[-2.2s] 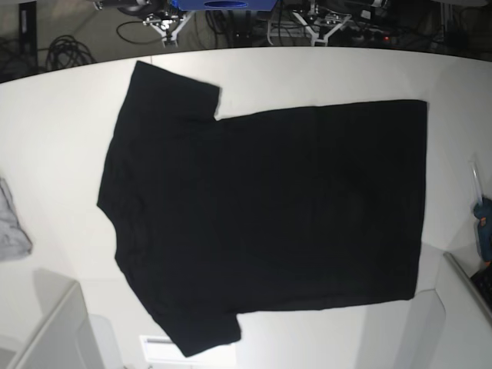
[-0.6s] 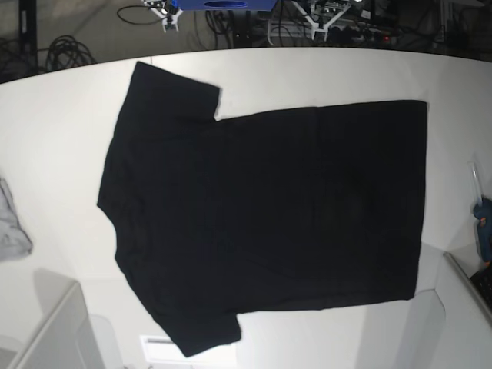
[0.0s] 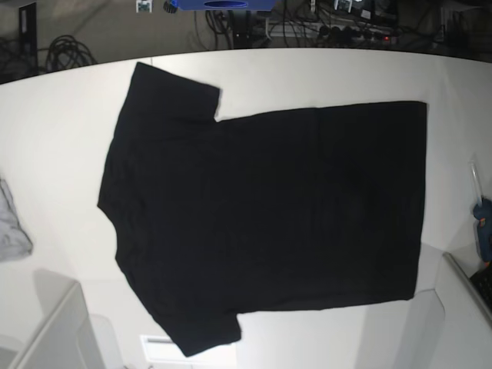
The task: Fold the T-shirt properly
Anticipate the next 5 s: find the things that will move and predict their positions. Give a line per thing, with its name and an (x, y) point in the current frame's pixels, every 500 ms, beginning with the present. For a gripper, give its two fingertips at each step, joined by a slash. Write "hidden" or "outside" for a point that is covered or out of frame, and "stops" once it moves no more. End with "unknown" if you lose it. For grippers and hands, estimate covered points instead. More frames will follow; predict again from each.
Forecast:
robot's left gripper: outside (380, 4)/(380, 4) (417, 49)/(417, 49) (436, 79)/(435, 79) (456, 81)/(435, 86) (446, 91)/(424, 96) (458, 89)/(438, 95) (440, 104)/(422, 112) (427, 120)/(410, 128) (408, 122)/(407, 122) (415, 111)/(414, 112)
robot's right gripper: outside (138, 3)/(137, 3) (108, 57)/(108, 57) (122, 108)/(109, 100) (122, 121)/(106, 108) (125, 118)/(110, 107) (146, 118)/(132, 110) (148, 117)/(134, 109) (147, 117)/(134, 109) (141, 115)/(141, 114) (143, 99)/(143, 99)

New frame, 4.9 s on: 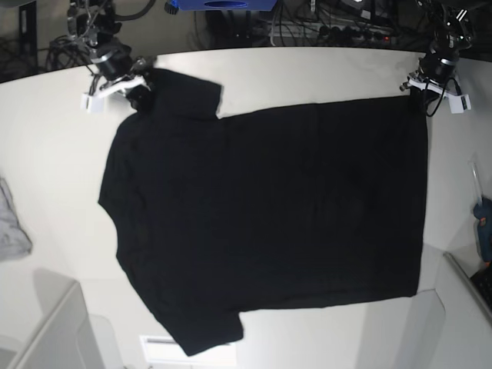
black T-shirt: (261, 206) (263, 187) (266, 174) (271, 174) (272, 183) (273, 192) (273, 201) (275, 206) stops
robot's left gripper: (414, 115)/(414, 115) (415, 97)/(415, 97) (435, 89)/(435, 89) (436, 103)/(435, 103) (443, 114)/(443, 115) (446, 121)/(445, 121) (450, 136)/(449, 137) (455, 148)/(454, 149) (445, 156)/(444, 156) (445, 164)/(444, 164) (445, 163)/(444, 163)
robot's right gripper: (142, 107)/(141, 107) (145, 80)/(145, 80) (148, 74)/(147, 74) (147, 94)/(146, 94) (147, 119)/(146, 119) (145, 147)/(144, 147) (148, 161)/(147, 161) (151, 175)/(150, 174) (158, 191)/(157, 190) (166, 196)/(165, 195) (168, 189)/(165, 187)

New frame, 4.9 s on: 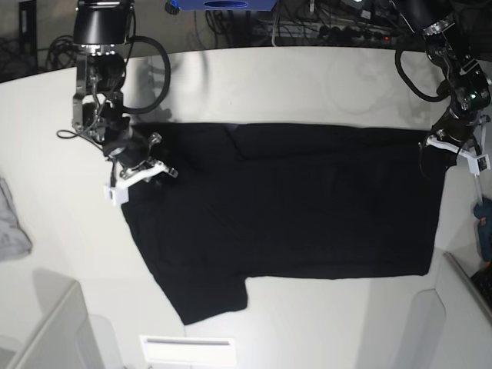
black T-shirt: (275, 208) (275, 208) (275, 208) (275, 208) (275, 208) (275, 208) (275, 199) (275, 189) (276, 175) (277, 155) (276, 146)
robot's left gripper: (445, 163)/(444, 163) (466, 157)/(432, 172) (490, 107)/(462, 124) (474, 102)/(446, 118) (467, 113)/(441, 130) (457, 137)/(431, 155) (445, 150)/(427, 163) (436, 151)/(434, 152) (443, 122)/(441, 123) (444, 95)/(442, 96) (444, 88)/(442, 89)
robot's right gripper: (168, 189)/(167, 188) (154, 190)/(142, 182) (130, 143)/(117, 128) (139, 133)/(126, 116) (132, 146)/(120, 130) (132, 152)/(120, 135) (131, 160)/(119, 143) (125, 145)/(124, 144) (118, 121)/(117, 120) (117, 100)/(116, 99) (116, 91)/(115, 89)

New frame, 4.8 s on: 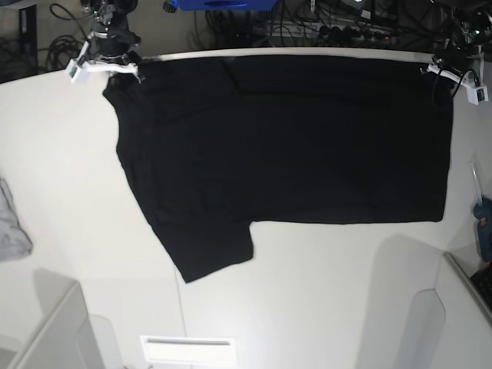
black T-shirt: (276, 146) (277, 144) (295, 140) stops
robot's left gripper: (444, 90)/(442, 90) (444, 87)/(442, 87) (478, 85)/(453, 95) outside/(483, 121) outside/(482, 133) outside/(481, 122) outside/(481, 121) outside/(483, 119) outside/(478, 177) (488, 206)/(460, 212) (476, 207)/(449, 215)
robot's right gripper: (116, 91)/(115, 90) (116, 90)/(115, 89) (119, 96)/(110, 83) (105, 141)/(94, 129) (151, 209)/(139, 198) (173, 244)/(151, 231) (189, 244)/(165, 236) (199, 238)/(186, 235) (191, 235)/(190, 235) (191, 234)/(190, 234) (183, 233)/(182, 232)

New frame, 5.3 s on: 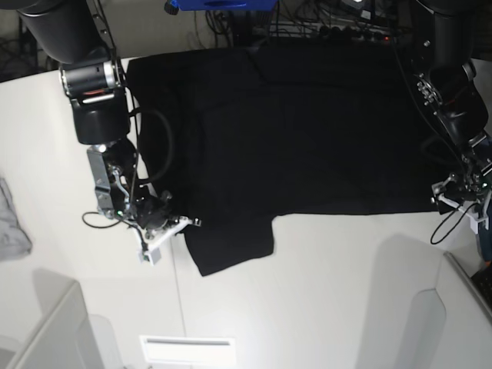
black T-shirt: (296, 138) (297, 140) (297, 141) (290, 144) (290, 144) (289, 144) (292, 137) (294, 128) (295, 117) (296, 112) (297, 107)
robot's left gripper: (468, 201)/(442, 210) (457, 206)/(443, 211) (450, 210)/(449, 211) (447, 213)/(446, 213) (456, 220)/(455, 221) (457, 204)/(456, 204) (459, 195)/(458, 195) (465, 184)/(464, 184) (467, 175)/(466, 175) (466, 165)/(464, 165) (471, 156)/(470, 156)
robot's right gripper: (183, 233)/(182, 232) (183, 233)/(182, 232) (182, 235)/(181, 235) (170, 236)/(169, 235) (160, 239)/(159, 239) (146, 228)/(146, 228) (143, 214)/(143, 214) (139, 194)/(138, 194) (143, 173)/(142, 173) (146, 154)/(146, 154) (135, 136)/(134, 136)

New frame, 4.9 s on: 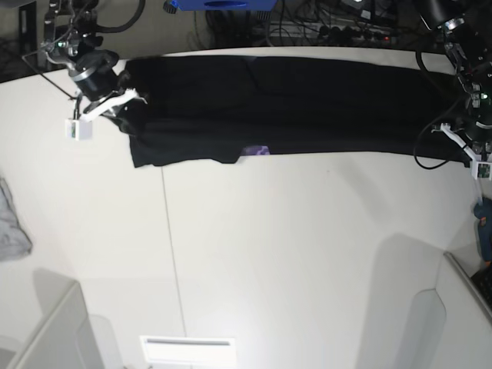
black T-shirt: (297, 108) (297, 104) (296, 101) (294, 100) (294, 100) (294, 100) (283, 113) (257, 147) (232, 165) (222, 165) (222, 160)
robot's left gripper: (466, 160)/(465, 160) (470, 139)/(469, 139) (462, 123)/(460, 123) (459, 115)/(458, 115) (484, 114)/(456, 112) (455, 106)/(455, 106) (435, 115)/(435, 115) (401, 149)/(401, 149) (366, 165)/(366, 165) (368, 161)/(368, 161) (410, 178)/(410, 178)
robot's right gripper: (132, 141)/(131, 141) (141, 119)/(141, 119) (143, 97)/(142, 97) (141, 97)/(140, 96) (134, 99)/(123, 95) (153, 101)/(152, 101) (148, 110)/(148, 110) (109, 147)/(108, 147) (79, 165)/(78, 165) (74, 164)/(74, 163) (87, 183)/(87, 183)

